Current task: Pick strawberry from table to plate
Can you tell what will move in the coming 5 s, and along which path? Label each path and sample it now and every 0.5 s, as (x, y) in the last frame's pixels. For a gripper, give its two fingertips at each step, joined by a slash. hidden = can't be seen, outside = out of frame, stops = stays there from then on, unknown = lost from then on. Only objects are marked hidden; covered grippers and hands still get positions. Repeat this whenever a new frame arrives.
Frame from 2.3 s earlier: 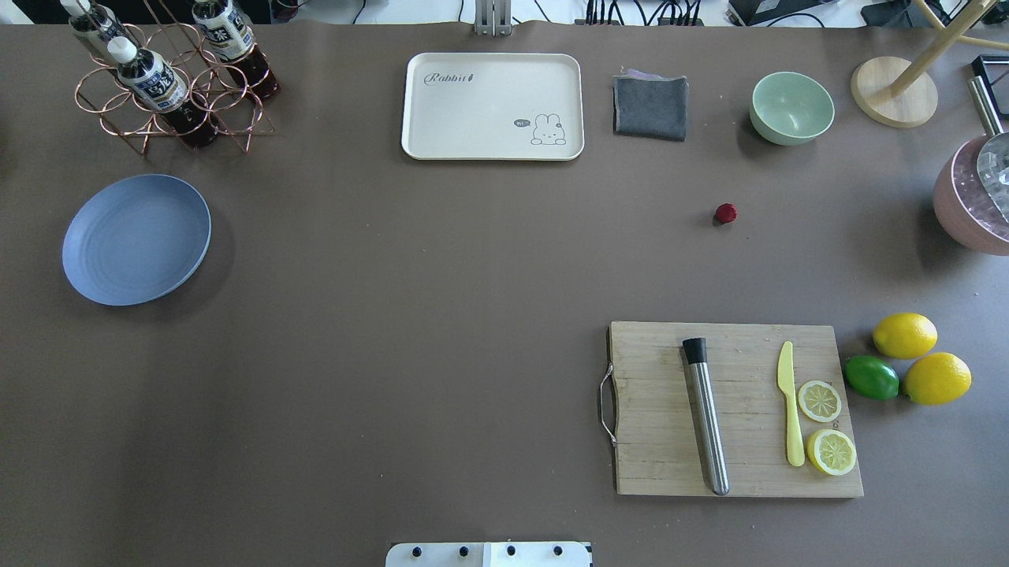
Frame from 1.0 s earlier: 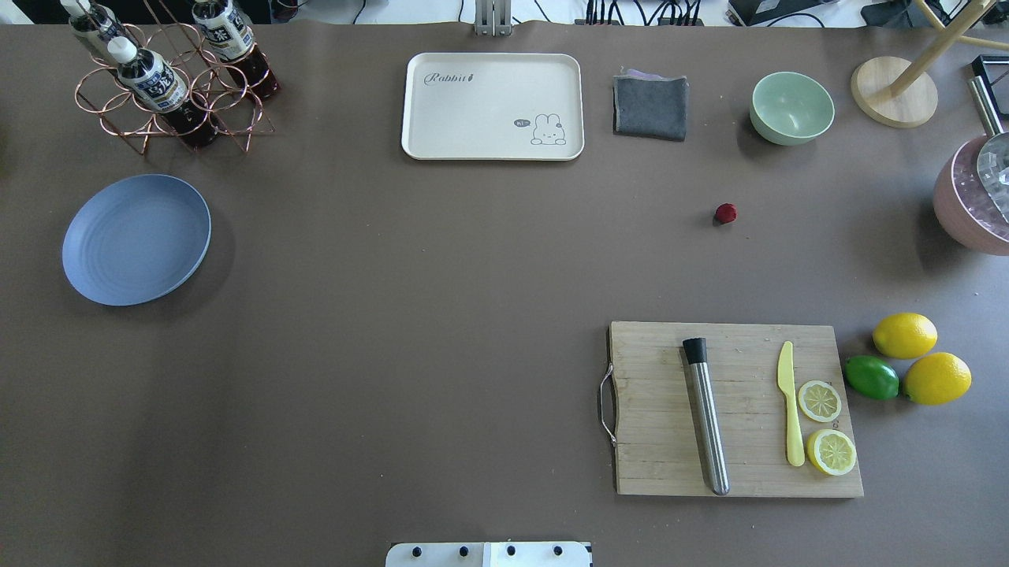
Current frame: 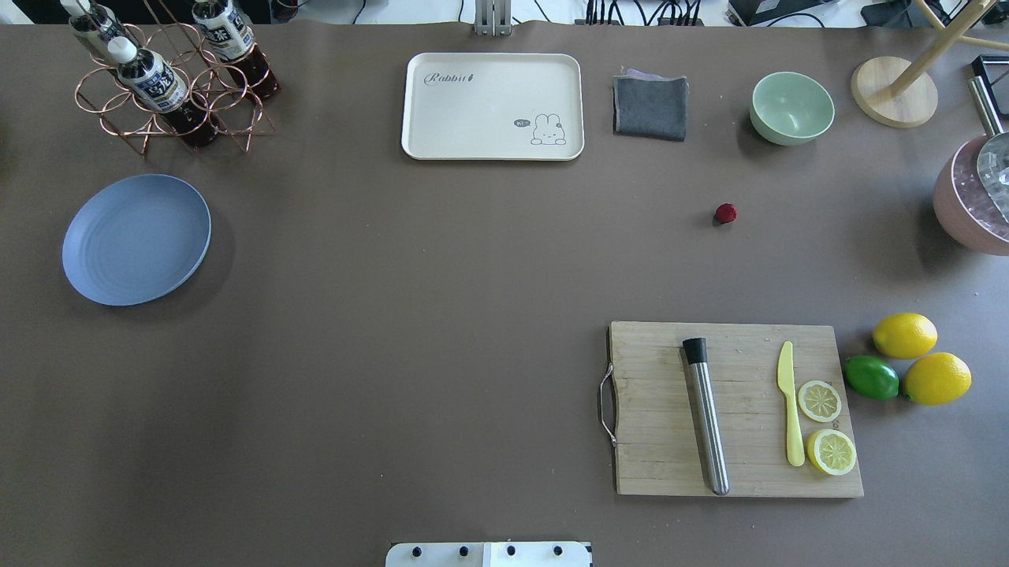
blue round plate: (137, 239) (137, 239) (137, 239) (137, 239) (137, 239) (137, 239) (137, 239) (136, 239) (134, 240) (171, 233) (305, 217)
robot's left gripper: outside outside outside outside (33, 195)/(73, 209) (42, 207)/(81, 221) (51, 217)/(88, 232) (59, 222)/(90, 234) (80, 224)/(85, 226) (121, 199)/(123, 199) (247, 207)/(249, 207)

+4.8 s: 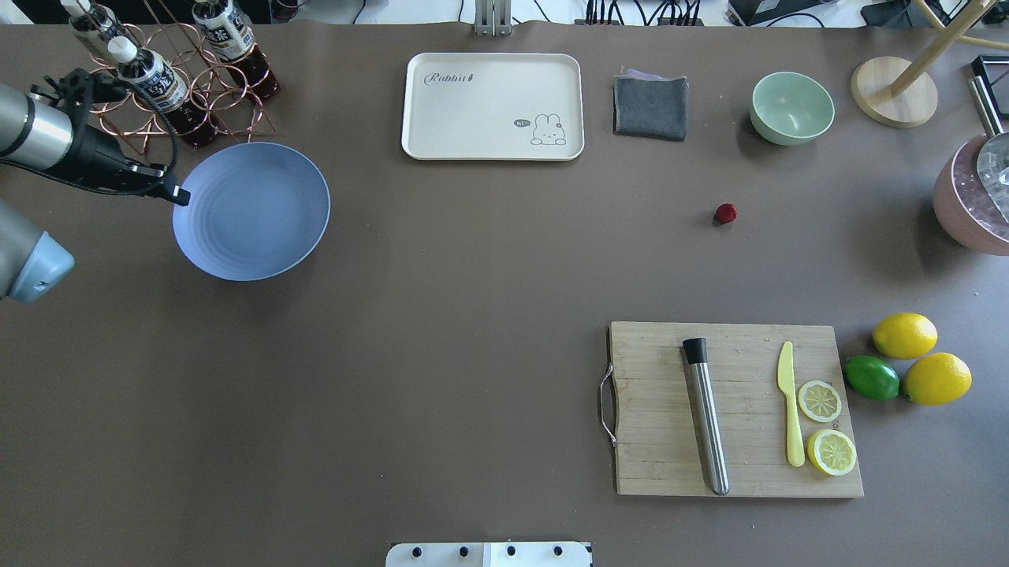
blue round plate: (251, 211) (382, 225) (449, 240) (482, 252) (489, 258) stops
robot's left gripper: (188, 200)/(190, 200) (317, 218)/(319, 218) (395, 238)/(397, 238) (415, 249)/(417, 249) (392, 243)/(413, 242) (248, 203)/(296, 208) (45, 140)/(96, 151) outside outside stops
robot's right gripper: outside outside outside outside outside (896, 184)/(958, 177) (766, 192)/(825, 191) (722, 191)/(779, 191) (706, 193)/(759, 191) (700, 203)/(750, 202) (698, 207)/(739, 207)

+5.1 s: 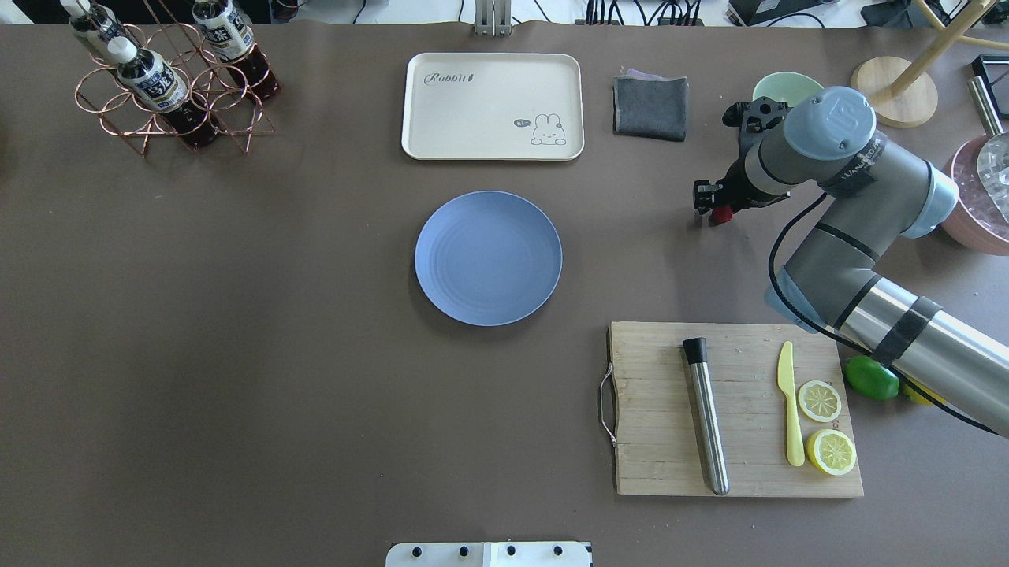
red strawberry: (722, 213) (685, 203) (587, 208) (504, 235) (484, 247) (488, 250) (492, 253) stops
robot's right gripper: (700, 207)/(734, 207) (682, 194)/(700, 196) (581, 192)/(599, 199) (494, 234)/(512, 242) (480, 234)/(497, 242) (486, 238)/(503, 246) (487, 242)/(512, 253) (480, 206)/(533, 225) (600, 142)/(660, 153) (824, 143)/(889, 138) outside

